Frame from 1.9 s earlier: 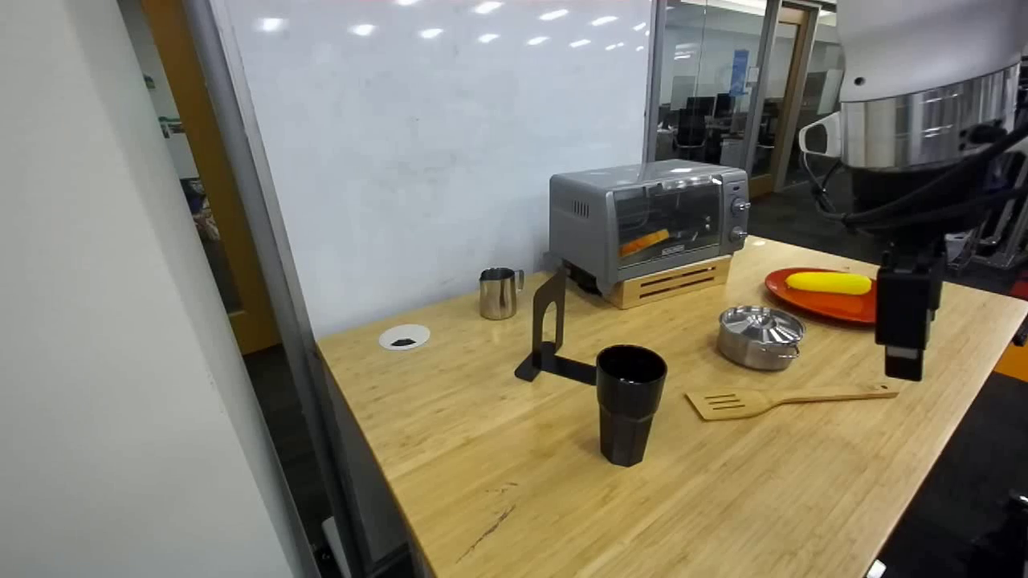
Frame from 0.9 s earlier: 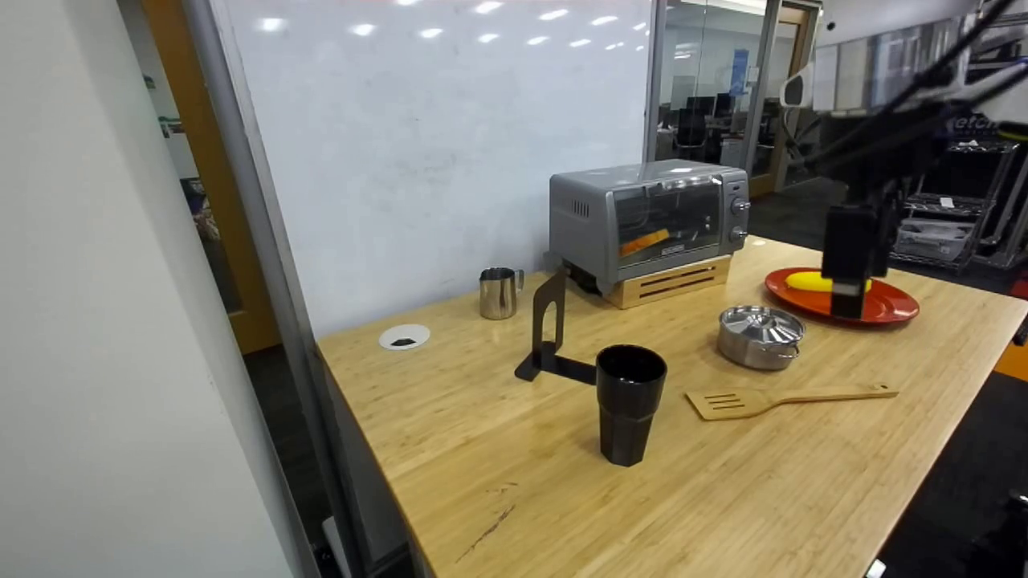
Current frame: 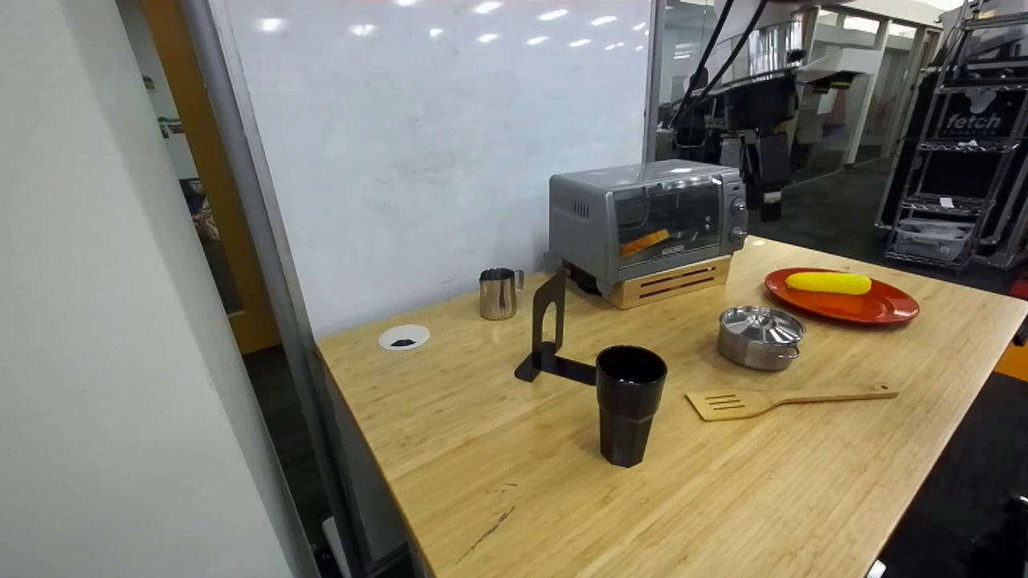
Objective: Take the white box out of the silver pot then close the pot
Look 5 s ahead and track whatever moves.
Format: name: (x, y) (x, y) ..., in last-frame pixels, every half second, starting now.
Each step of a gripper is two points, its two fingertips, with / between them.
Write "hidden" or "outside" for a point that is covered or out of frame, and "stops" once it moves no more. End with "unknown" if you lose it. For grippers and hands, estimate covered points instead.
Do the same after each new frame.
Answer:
gripper: (754, 209)/(769, 220) (767, 218)/(795, 231) (764, 220)/(796, 232) (745, 248)/(781, 263) (744, 271)/(784, 288) (755, 274)/(803, 289) (756, 273)/(805, 288) (753, 292)/(801, 307) (739, 296)/(787, 313) (738, 300)/(785, 318) (741, 307)/(779, 322)

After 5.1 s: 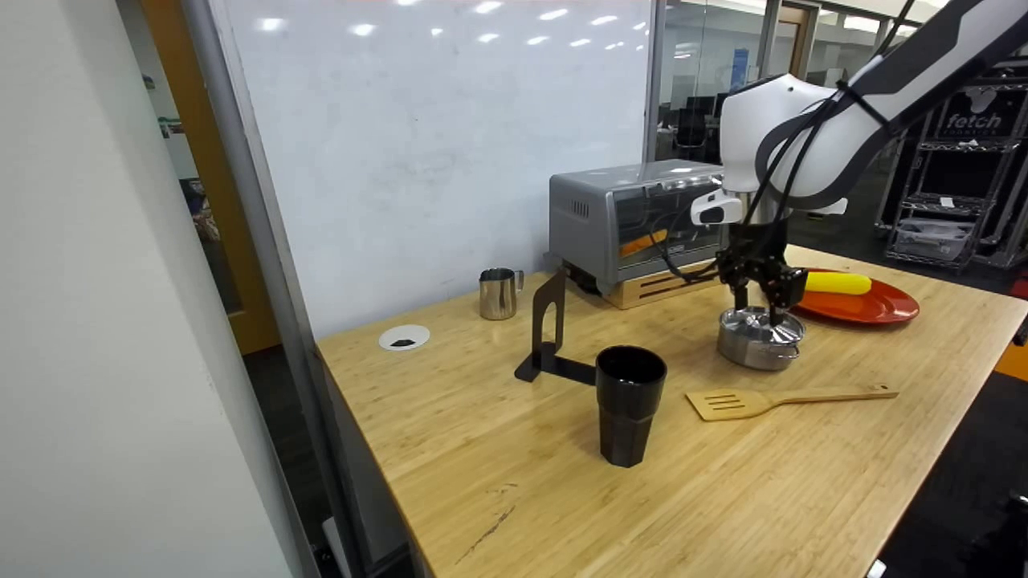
silver pot lid: (761, 323) (759, 323) (749, 315) (736, 307) (698, 310) (684, 338) (686, 364) stops
gripper: (742, 308)/(776, 323) (752, 317)/(761, 321) (753, 317)/(754, 318) (733, 301)/(734, 301) (691, 305)/(692, 305) (681, 334)/(683, 335) (679, 354)/(687, 357) (664, 314)/(697, 329) (693, 265)/(732, 285) (724, 276)/(758, 295) (734, 290)/(758, 304)

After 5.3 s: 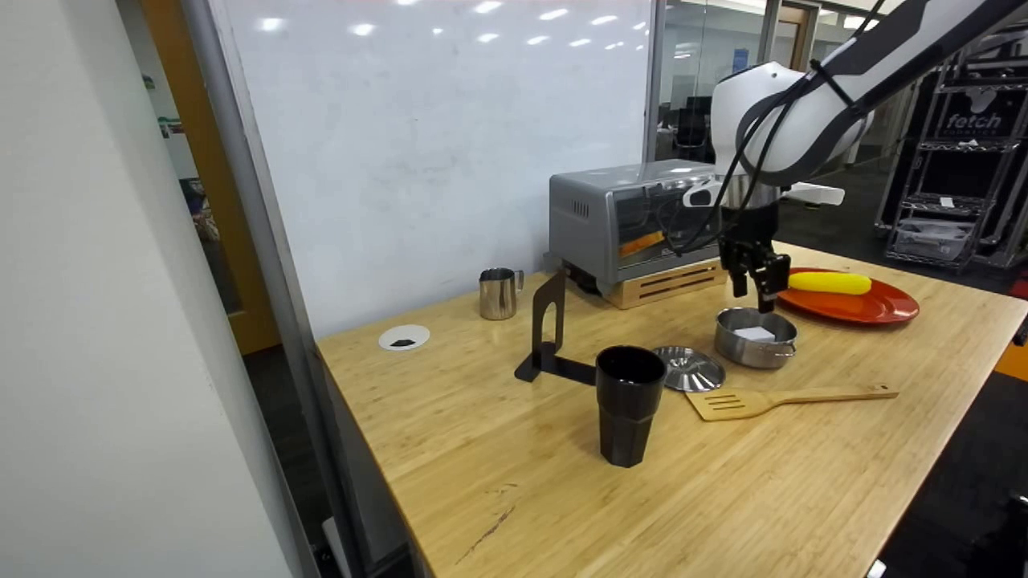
small white box: (753, 339) (753, 339) (753, 339) (753, 339) (753, 339) (748, 335) (737, 317) (715, 298) (697, 321) (679, 344) (672, 365)
gripper: (741, 296)/(767, 311) (755, 310)/(785, 326) (752, 322)/(780, 337) (743, 324)/(773, 340) (742, 328)/(769, 343) (743, 333)/(760, 341) (735, 315)/(751, 323) (708, 269)/(725, 279) (677, 286)/(695, 297) (665, 328)/(685, 338) (664, 362)/(686, 372)

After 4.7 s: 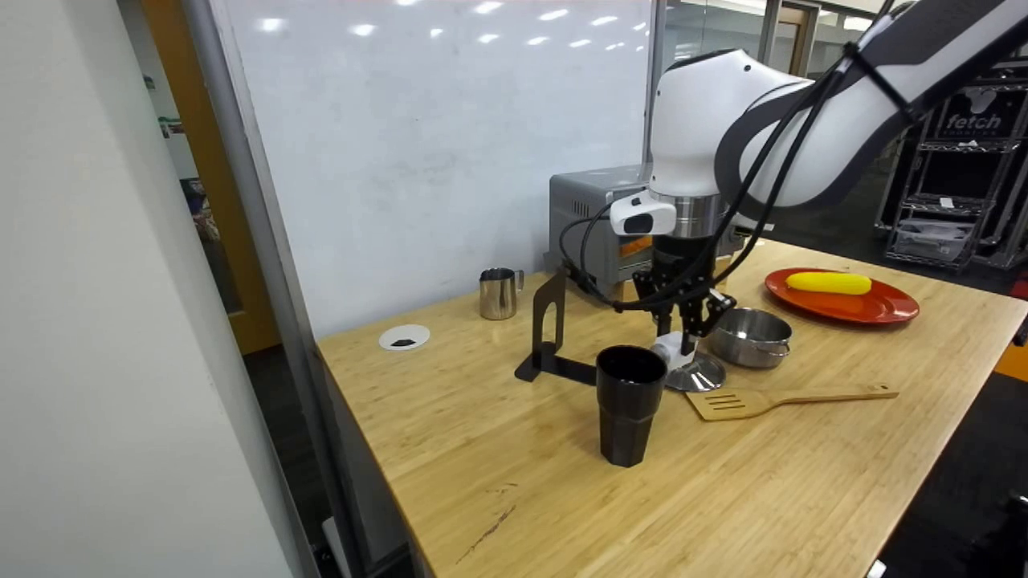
silver pot lid: (686, 368) (686, 368) (686, 368) (686, 368) (686, 368) (686, 368) (688, 369) (691, 371) (696, 375) (706, 382) (703, 365)
small white box: (673, 352) (671, 371) (670, 391) (668, 409) stops
gripper: (663, 341)/(685, 351) (663, 371)/(687, 381) (656, 375)/(692, 391) (647, 344)/(702, 371) (661, 310)/(702, 337) (656, 325)/(693, 352) (660, 335)/(698, 362) (668, 347)/(710, 374) (681, 365)/(712, 383) (699, 377)/(706, 381) (702, 374)/(703, 375)

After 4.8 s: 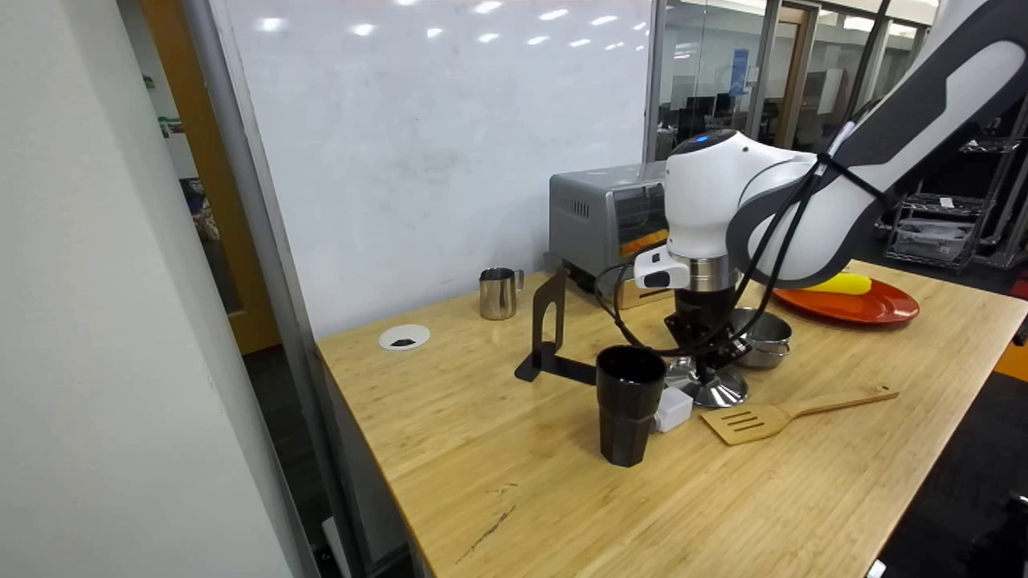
silver pot lid: (707, 380) (696, 341) (707, 290) (726, 278) (740, 289) (741, 311) (746, 316) (752, 326) stops
gripper: (703, 380)/(705, 381) (694, 342)/(695, 343) (705, 285)/(707, 286) (734, 267)/(736, 268) (740, 288)/(741, 289) (742, 309)/(743, 310) (746, 312)/(747, 313) (753, 322)/(754, 323) (750, 319)/(760, 326) (735, 288)/(763, 307) (724, 253)/(757, 276)

